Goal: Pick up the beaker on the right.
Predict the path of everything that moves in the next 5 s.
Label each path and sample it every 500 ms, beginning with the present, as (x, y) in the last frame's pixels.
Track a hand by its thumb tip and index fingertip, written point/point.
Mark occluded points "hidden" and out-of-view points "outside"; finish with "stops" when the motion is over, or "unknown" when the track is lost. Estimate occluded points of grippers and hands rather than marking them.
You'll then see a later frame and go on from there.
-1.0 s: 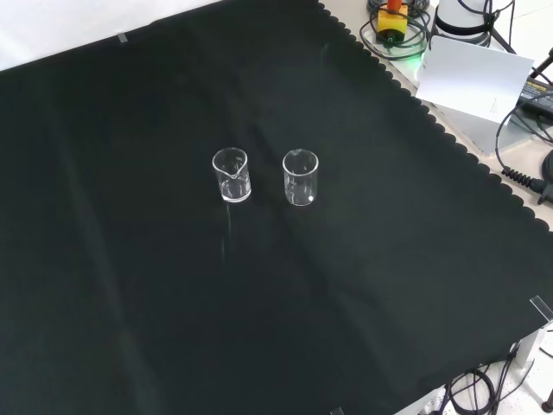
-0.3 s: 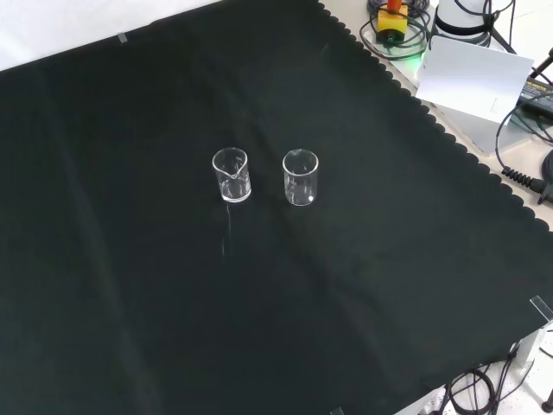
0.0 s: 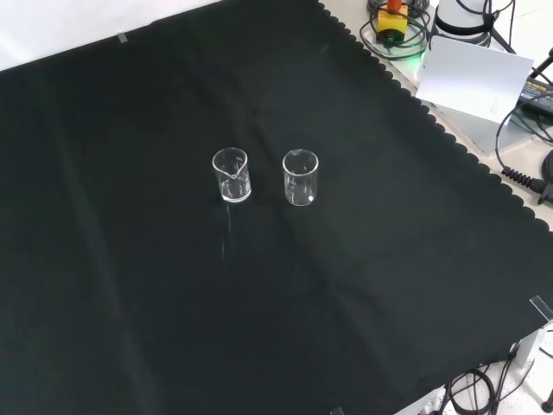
white and black robot hand: outside outside (261, 25)/(204, 4) (260, 66)/(192, 51) (262, 96)/(189, 87) (266, 117)/(192, 116) (269, 138)/(194, 145) (268, 151)/(195, 160) (266, 159)/(196, 168) (266, 165)/(198, 175) (266, 170)/(198, 179)

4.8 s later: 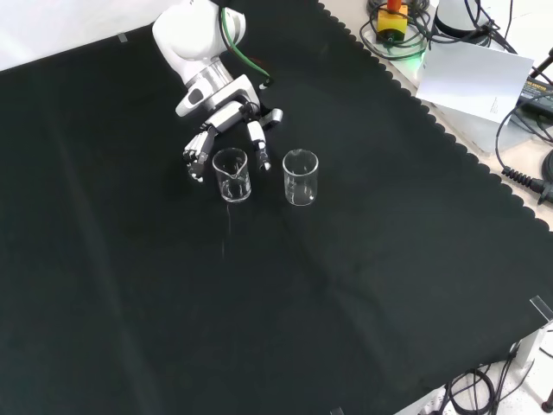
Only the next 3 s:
clear glass beaker: (232, 175) (232, 175) (232, 175) (232, 175) (232, 173) (231, 164) (226, 131)
white and black robot hand: (266, 169)/(198, 178) (265, 171)/(198, 181) (264, 174)/(201, 181) (263, 177)/(203, 182) (261, 177)/(206, 181) (256, 170)/(207, 171) (251, 140)/(202, 139)

